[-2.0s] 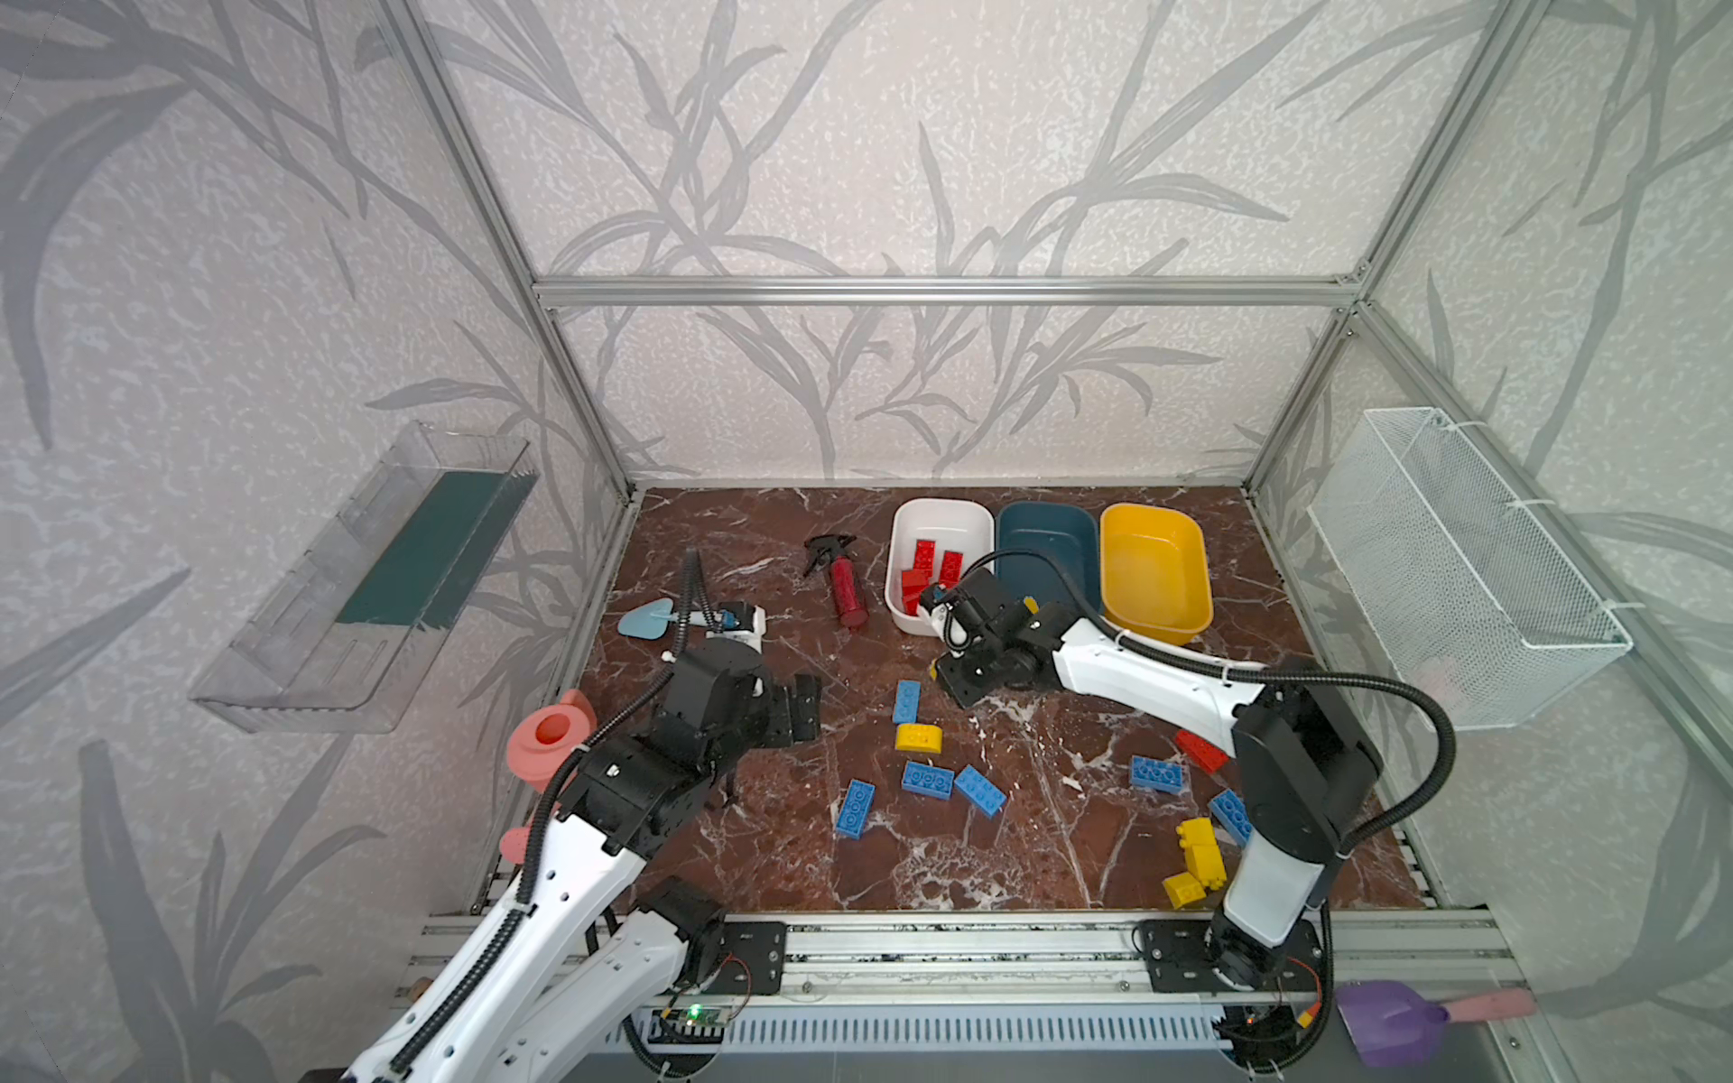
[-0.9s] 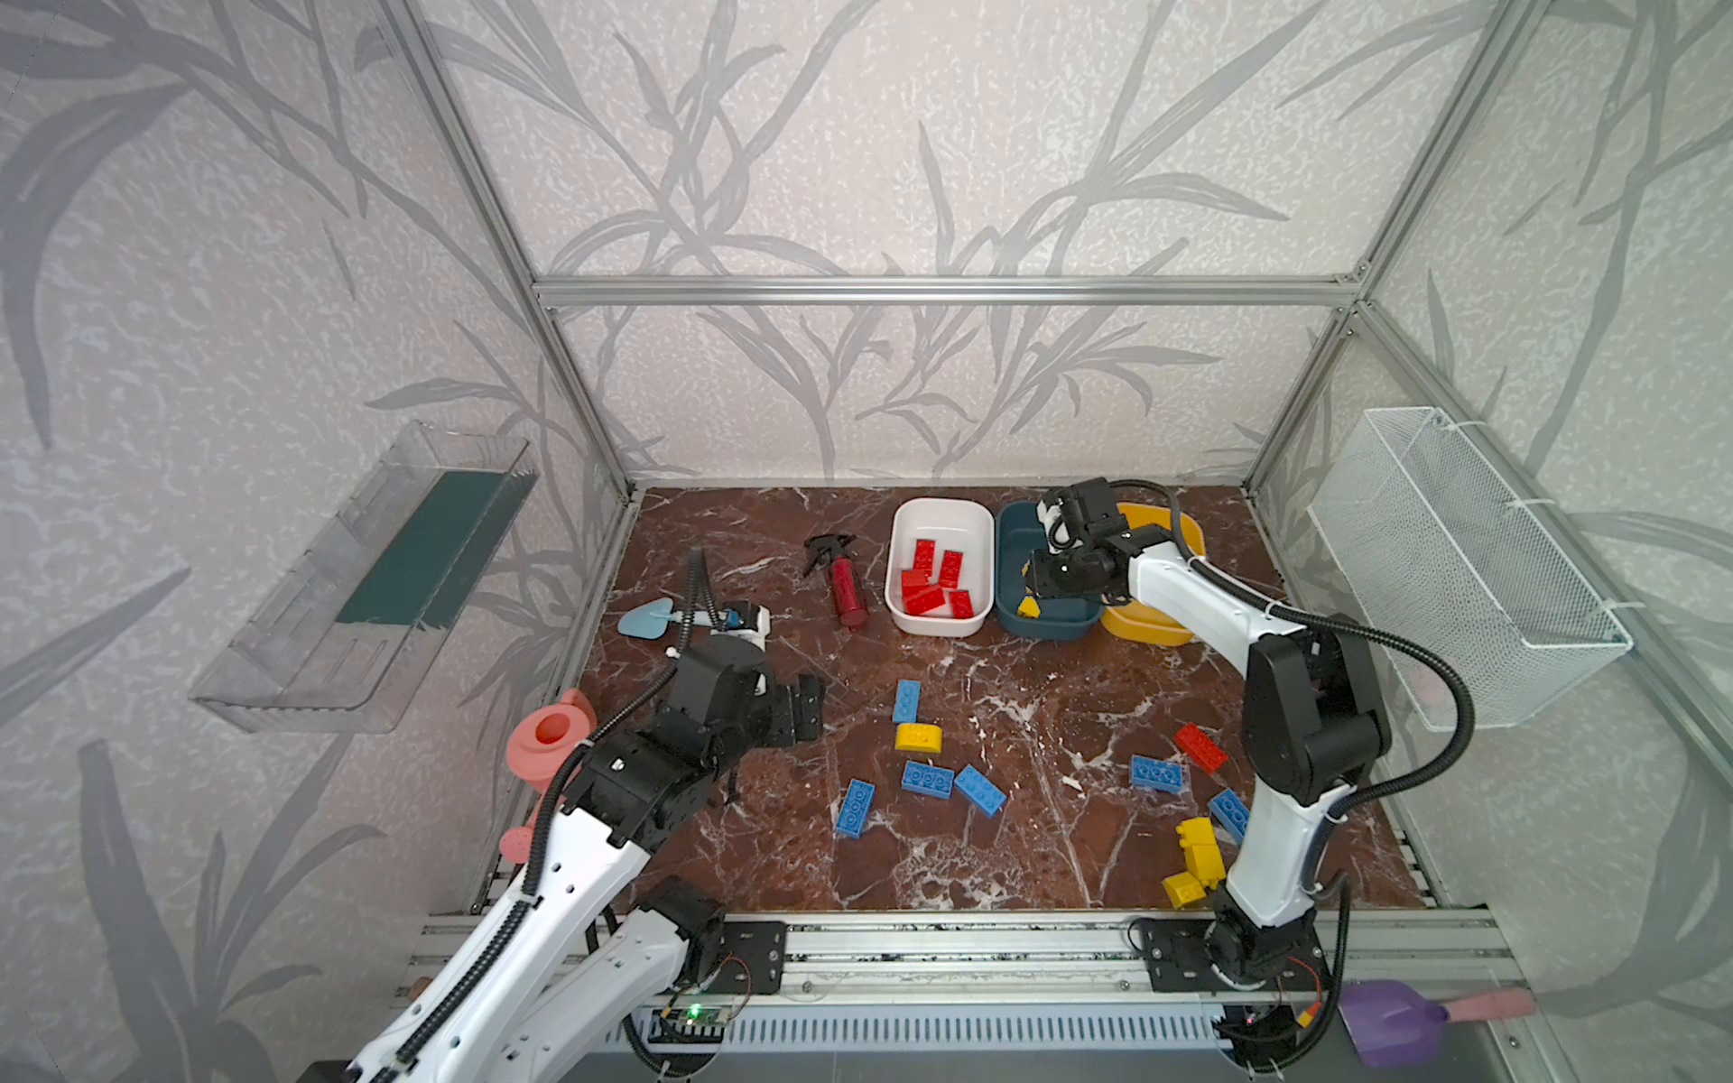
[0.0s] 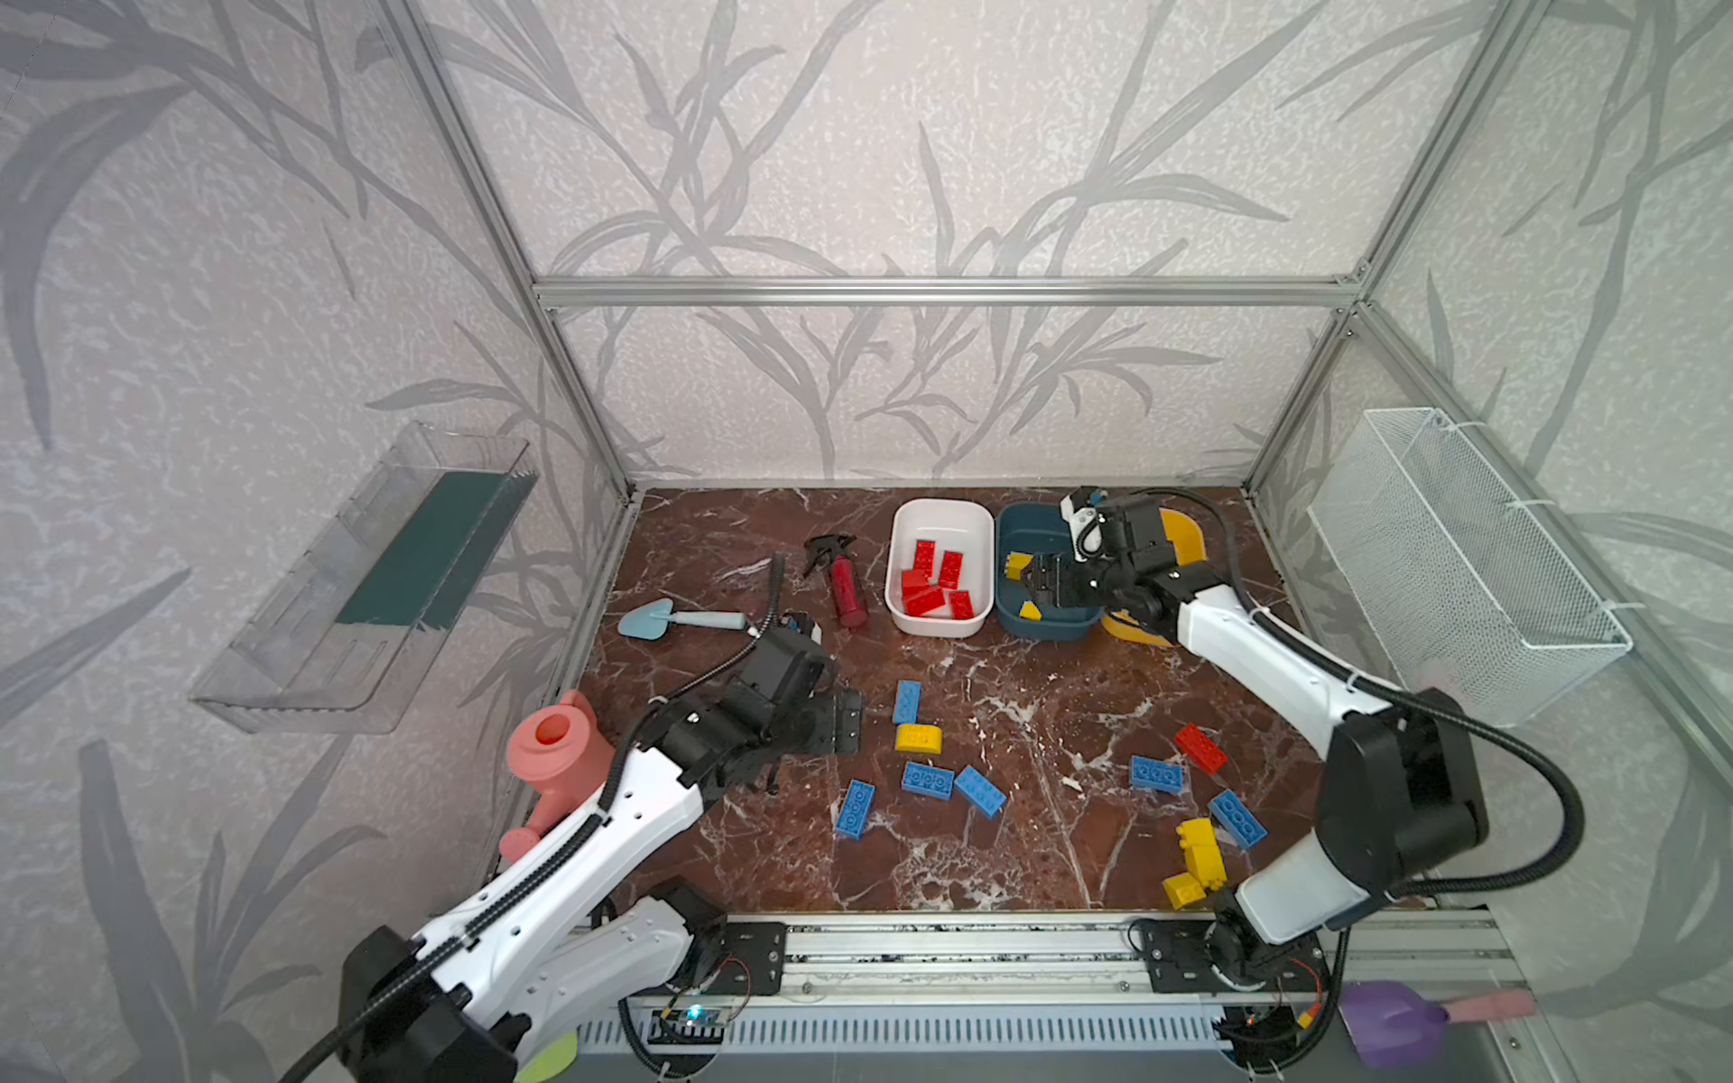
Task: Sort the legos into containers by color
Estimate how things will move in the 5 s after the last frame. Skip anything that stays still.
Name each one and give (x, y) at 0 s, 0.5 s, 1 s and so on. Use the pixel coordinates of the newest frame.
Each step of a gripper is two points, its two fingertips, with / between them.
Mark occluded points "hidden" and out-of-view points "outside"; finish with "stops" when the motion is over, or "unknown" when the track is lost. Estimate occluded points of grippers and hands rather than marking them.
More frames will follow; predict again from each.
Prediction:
long yellow lego brick: (918, 736) (918, 736) hidden hidden hidden hidden hidden hidden hidden hidden (1043, 596)
robot's left gripper: (788, 710)/(860, 713) (844, 719)/(915, 727) (876, 738)/(943, 746) (890, 741)/(948, 749) (901, 739)/(945, 745) (902, 738)/(943, 744) (917, 669)/(959, 673) (965, 582)/(1005, 584) (1021, 561)/(1057, 562) (1029, 566)/(1064, 567) (1005, 552)/(1062, 552)
robot's right gripper: (1020, 576)/(1069, 574) (1025, 617)/(1084, 611) (1074, 637)/(1139, 647) (1083, 628)/(1147, 644) (1083, 627)/(1147, 643) (1074, 629)/(1137, 641) (1077, 641)/(1139, 647) (1068, 661)/(1126, 659) (1060, 681)/(1114, 677) (1062, 695)/(1117, 691) (1071, 692)/(1131, 691)

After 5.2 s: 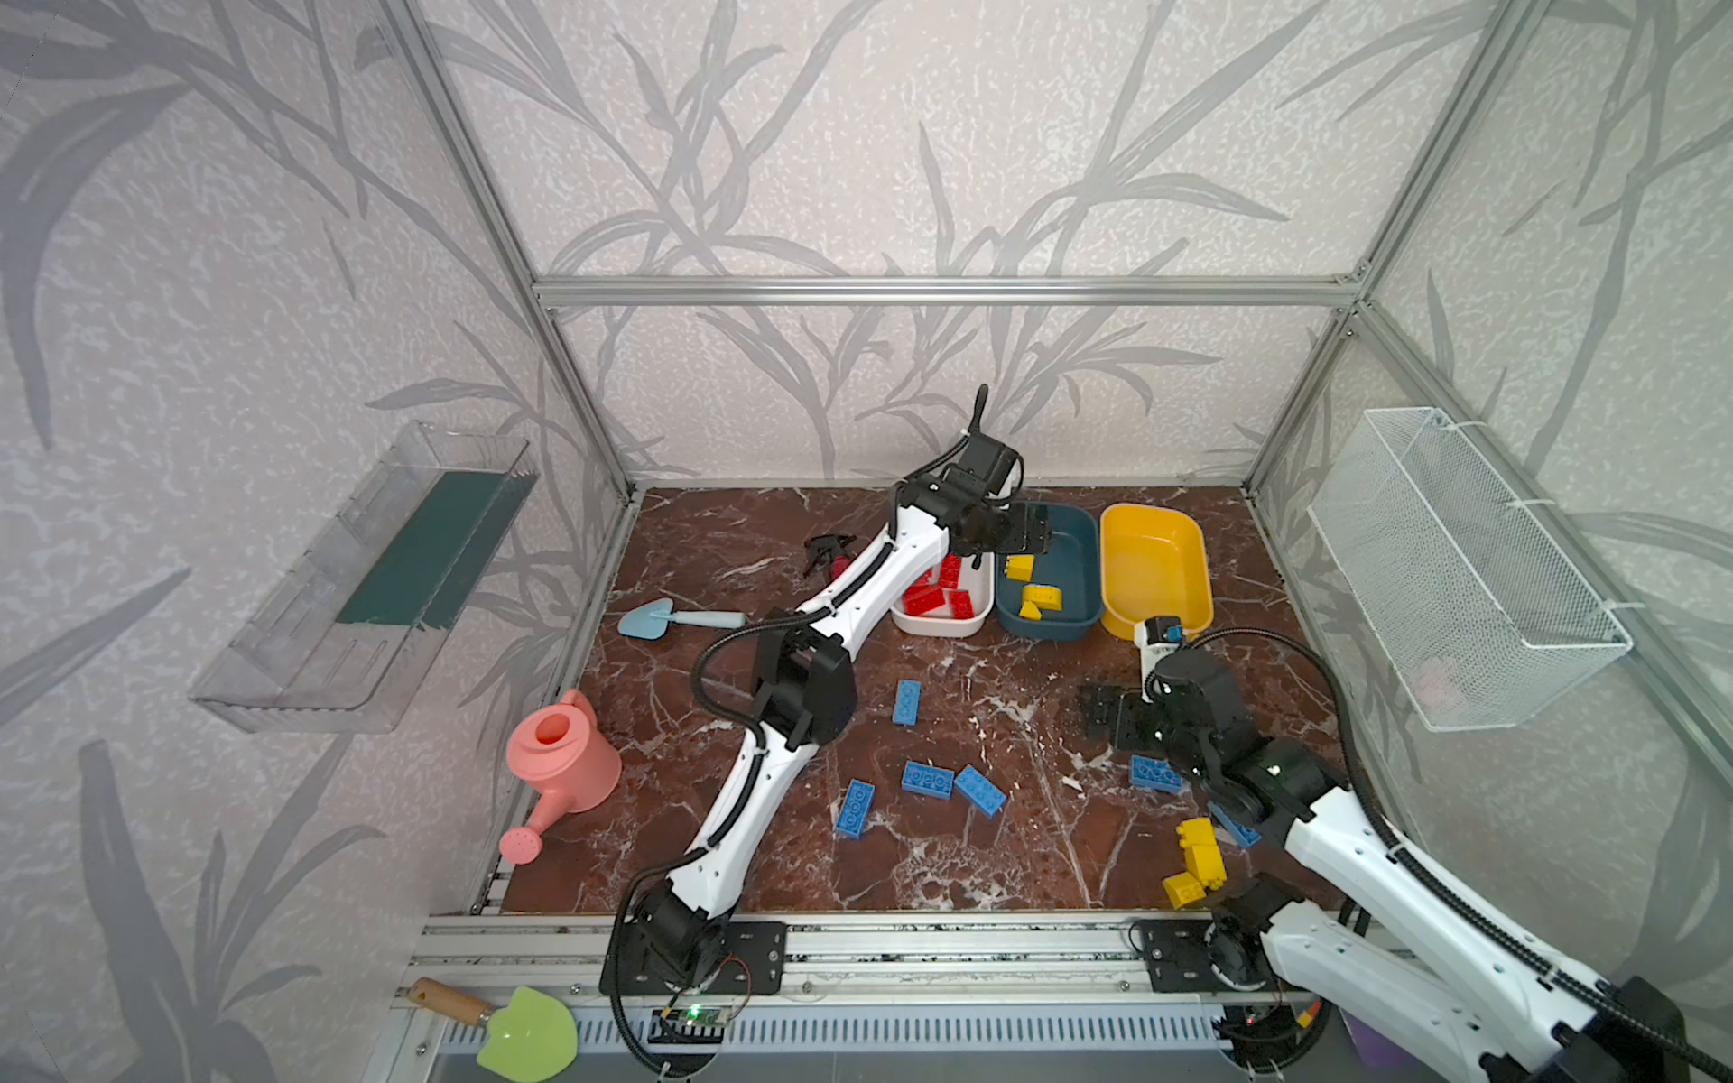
small yellow lego brick: (1197, 834) (1197, 834) (1197, 834) (1197, 834) (1196, 833) (1188, 830) (1174, 826) (1164, 825) (1156, 823) hidden hidden
robot's left gripper: (994, 540)/(1053, 539) (945, 571)/(1008, 568) (938, 662)/(999, 667) (915, 677)/(976, 683) (910, 677)/(972, 684) (908, 677)/(970, 683) (904, 678)/(966, 683) (901, 682)/(963, 688) (899, 686)/(961, 691) (889, 690)/(952, 696) (868, 698)/(932, 704)
robot's right gripper: (1081, 691)/(1144, 692) (1142, 709)/(1220, 733) (1188, 754)/(1266, 794) (1176, 793)/(1239, 833) (1171, 806)/(1224, 840) (1162, 805)/(1204, 832) (1147, 792)/(1193, 820) (1135, 810)/(1182, 829) (1129, 821)/(1165, 832) (1126, 808)/(1152, 815) (1078, 705)/(1101, 708)

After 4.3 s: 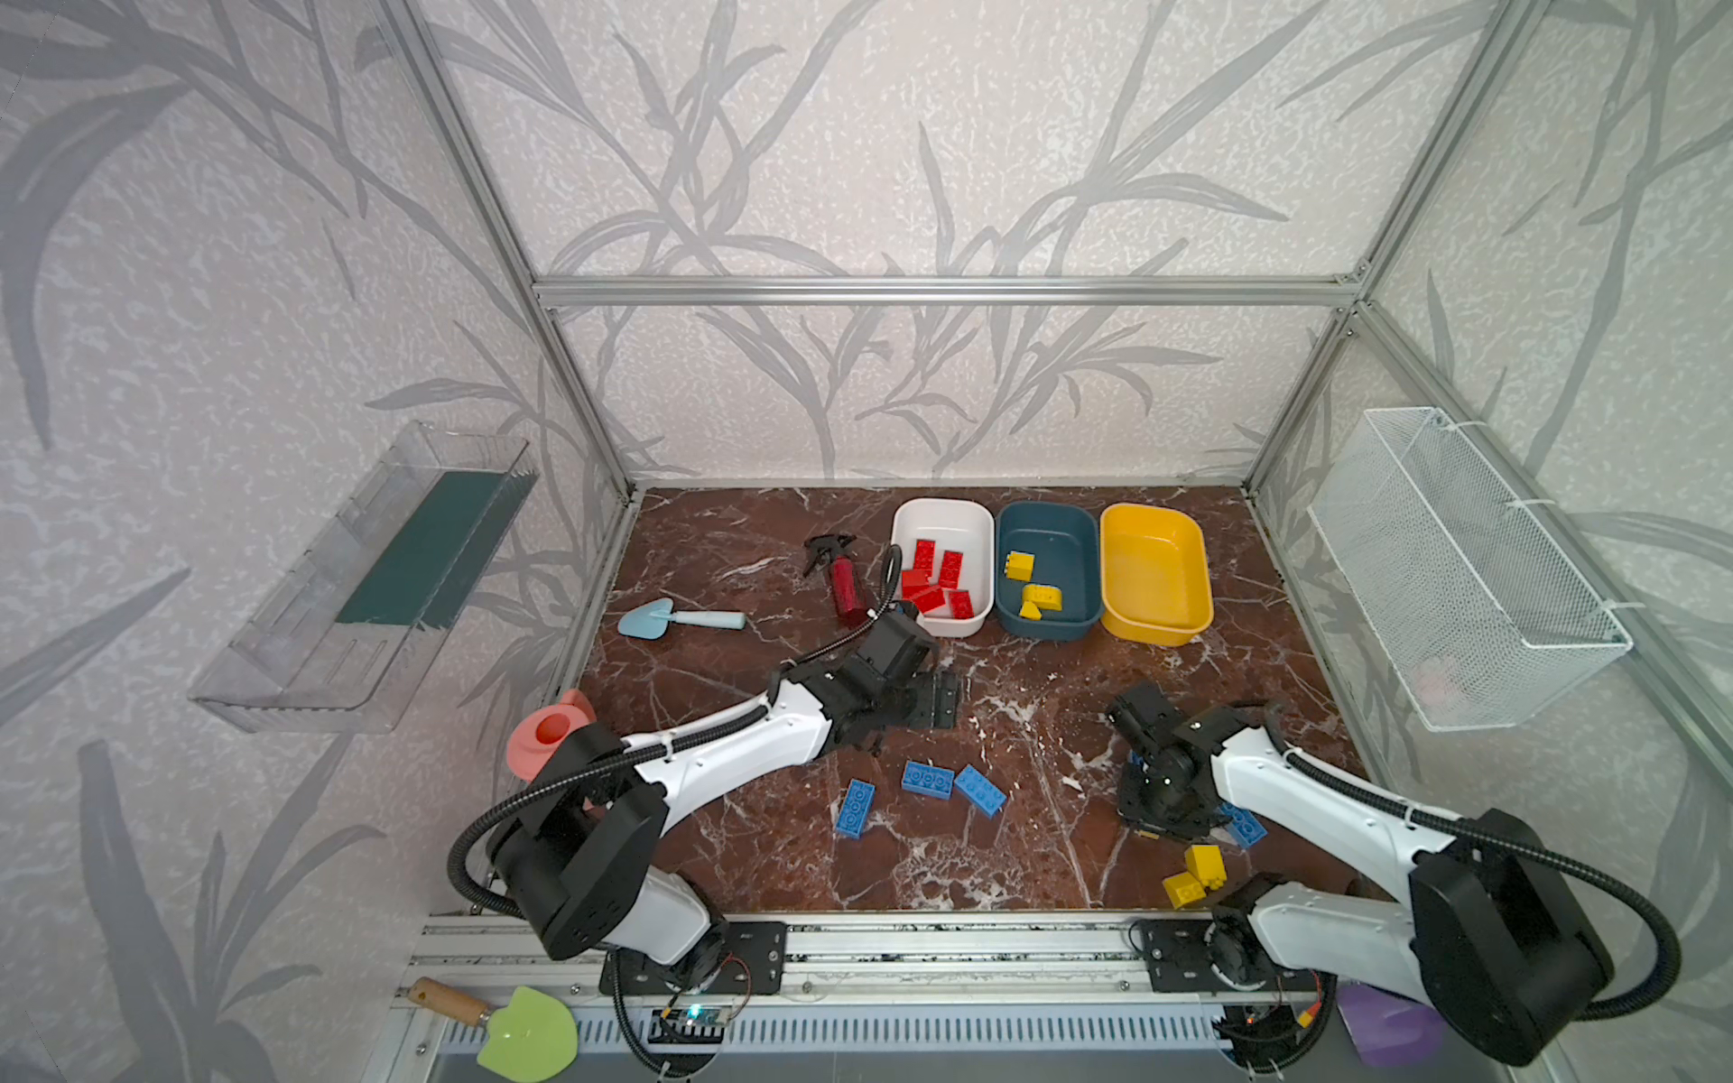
small yellow lego brick: hidden hidden hidden (1033, 548) (1013, 579) stops
robot's left gripper: (894, 691)/(956, 696) (878, 693)/(941, 699) (860, 708)/(924, 714) (856, 712)/(920, 719) (860, 714)/(924, 725) (916, 708)/(977, 737) (1026, 735)/(1073, 787) (1113, 787)/(1148, 855) (1158, 817)/(1186, 894) (1169, 838)/(1195, 917) (1168, 829)/(1192, 891)
robot's right gripper: (1131, 822)/(1158, 830) (1098, 751)/(1123, 756) (1041, 610)/(1062, 616) (1026, 542)/(1044, 549) (1025, 546)/(1056, 559) (1025, 511)/(1064, 529) (1096, 426)/(1135, 447) (1149, 400)/(1186, 423) (1159, 396)/(1194, 420) (1155, 405)/(1189, 429) (1152, 412)/(1185, 436)

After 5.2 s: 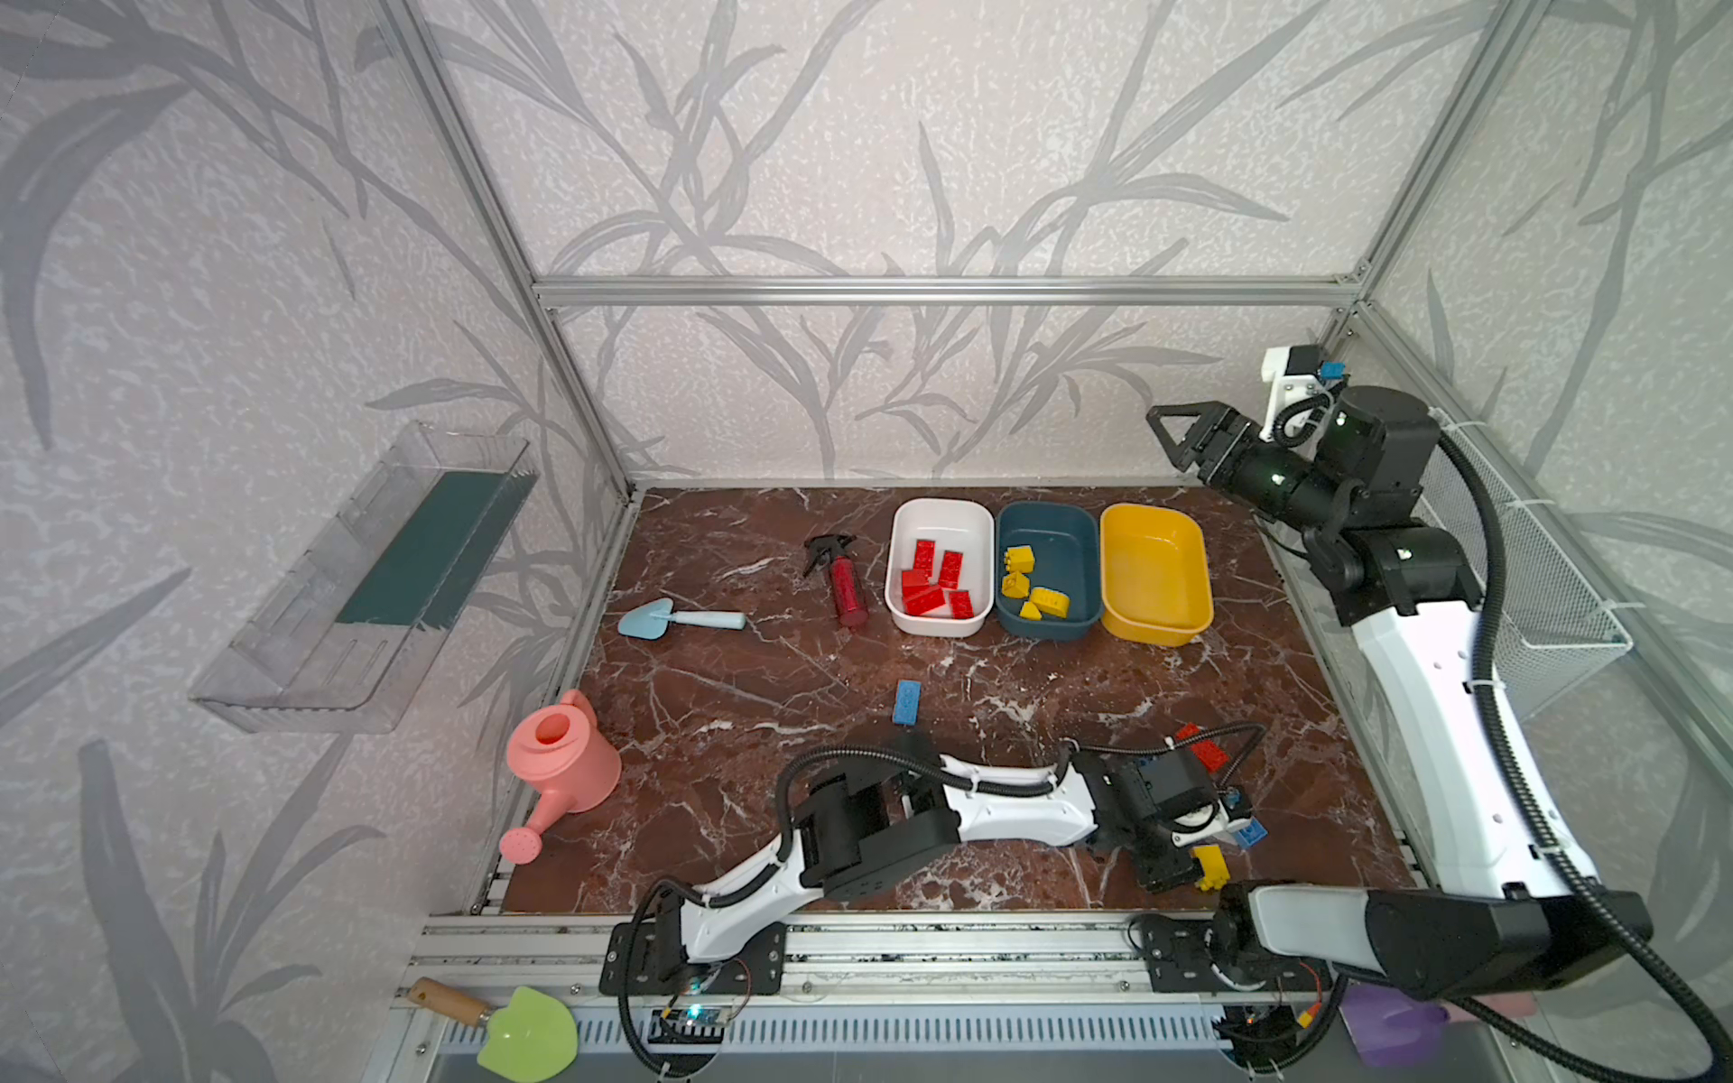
small yellow lego brick: hidden hidden hidden hidden (1140, 807) (1070, 696) hidden hidden (1029, 598) hidden (1029, 596)
robot's left gripper: (1175, 834)/(1194, 882) (1168, 818)/(1191, 872) (1156, 811)/(1176, 854) (1145, 815)/(1160, 844) (1120, 801)/(1133, 823) (1054, 694)/(1070, 710) (1036, 592)/(1054, 603) (1040, 581)/(1059, 591) (1031, 582)/(1067, 603) (1028, 621)/(1065, 654) (1068, 715)/(1105, 763)
robot's right gripper: (1152, 412)/(1184, 435) (1152, 413)/(1183, 436) (1151, 412)/(1181, 435) (1152, 411)/(1182, 435) (1133, 462)/(1162, 487) (1127, 532)/(1160, 558) (1143, 599)/(1182, 629) (1147, 655)/(1194, 690) (1149, 655)/(1198, 690) (1155, 562)/(1201, 598) (1143, 485)/(1185, 518)

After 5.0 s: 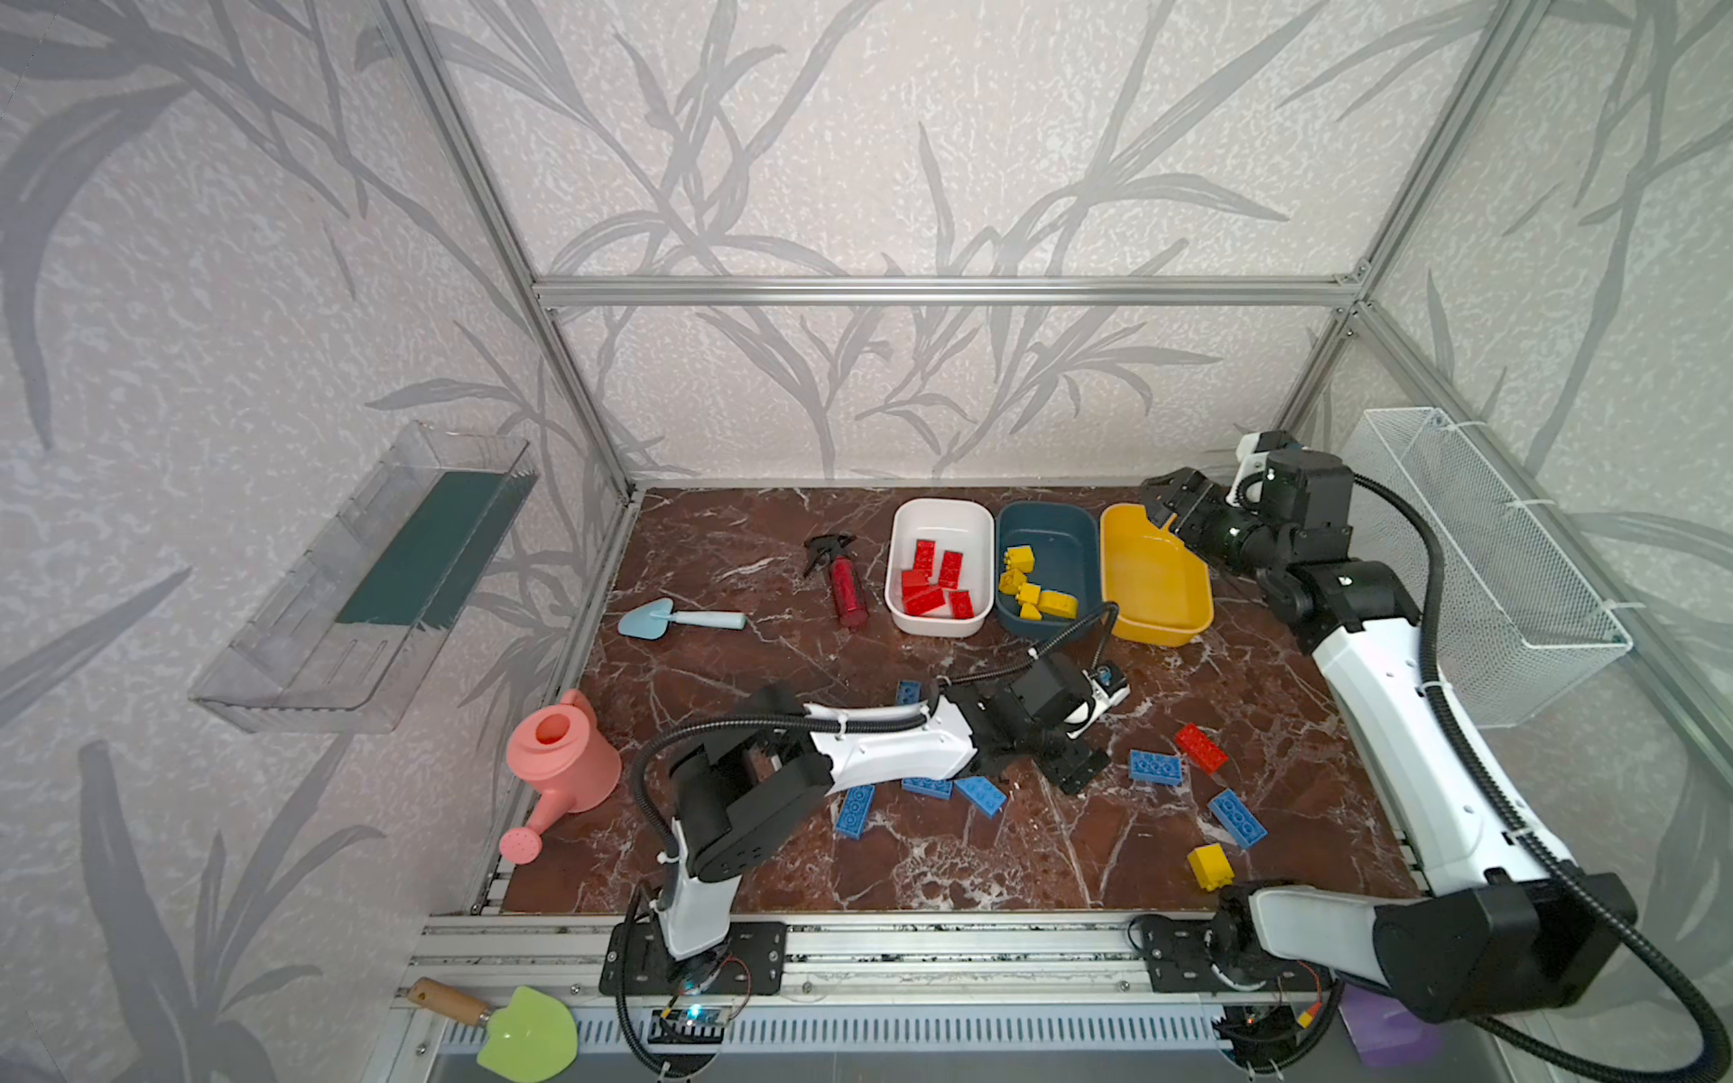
square yellow lego brick: (1210, 866) (1212, 866) (1213, 866) (1224, 861) (1232, 856) (1229, 839) (1197, 804) (1128, 751) (1091, 677) hidden hidden
robot's left gripper: (1068, 715)/(1105, 763) (1125, 765)/(1160, 822) (1171, 805)/(1202, 869) (1193, 823)/(1218, 885) (1210, 827)/(1233, 881) (1215, 826)/(1231, 860) (1179, 800)/(1192, 823) (1108, 763)/(1122, 782) (1054, 654)/(1071, 669) (1031, 555)/(1049, 563) (1048, 561)/(1065, 569)
robot's right gripper: (1143, 485)/(1185, 518) (1141, 461)/(1183, 493) (1142, 458)/(1185, 491) (1143, 458)/(1186, 490) (1142, 459)/(1186, 490) (1142, 460)/(1187, 490) (1140, 467)/(1185, 496) (1139, 481)/(1183, 510) (1118, 551)/(1159, 579) (1123, 623)/(1162, 652) (1130, 674)/(1177, 699)

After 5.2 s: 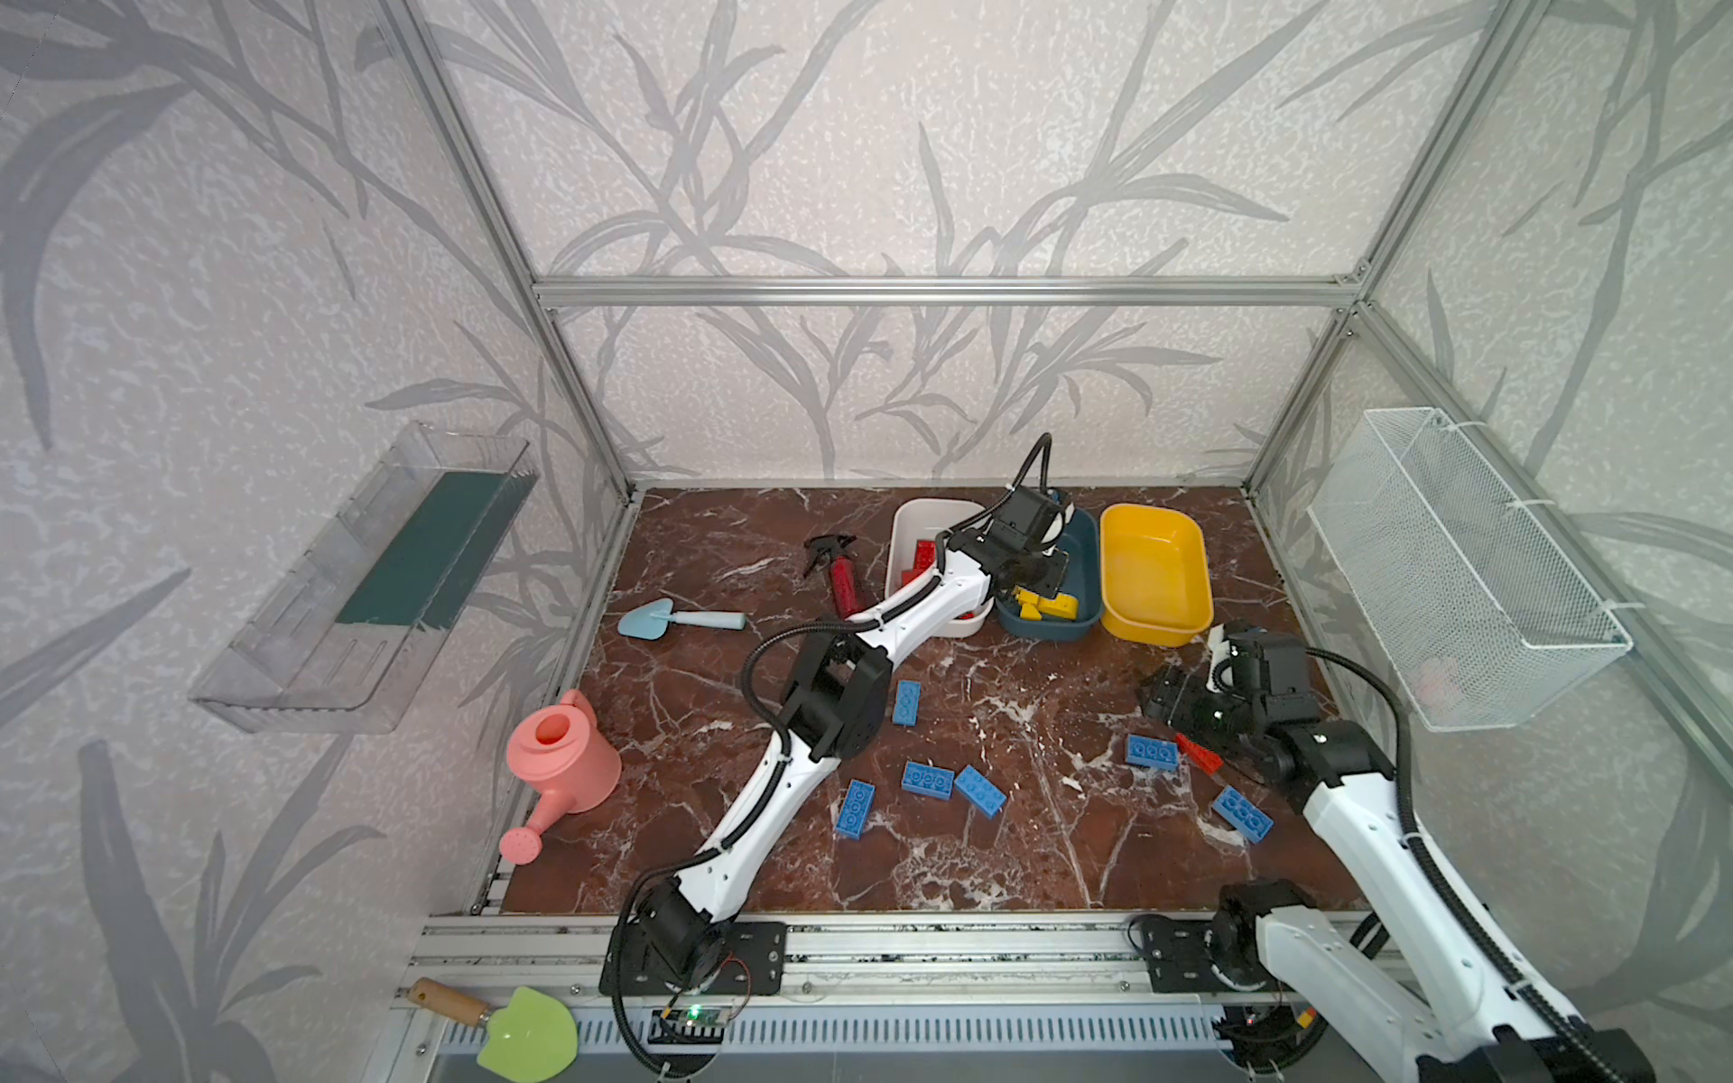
red lego brick: (1200, 747) hidden hidden hidden (1197, 747) (1193, 741) (1186, 717) hidden hidden hidden (934, 569)
robot's left gripper: (1046, 564)/(1065, 572) (1009, 569)/(1051, 586) (982, 615)/(1029, 632) (980, 632)/(1028, 654) (983, 637)/(1029, 659) (983, 636)/(1030, 658) (976, 638)/(1023, 659) (919, 667)/(969, 683) (857, 708)/(909, 718) (826, 744)/(878, 752) (820, 794)/(870, 801)
robot's right gripper: (1138, 688)/(1189, 715) (1154, 716)/(1218, 750) (1166, 731)/(1231, 778) (1168, 726)/(1229, 774) (1172, 725)/(1221, 761) (1168, 732)/(1217, 766) (1154, 689)/(1198, 712) (1068, 598)/(1112, 609) (968, 531)/(1009, 537) (926, 541)/(965, 544) (917, 538)/(969, 542)

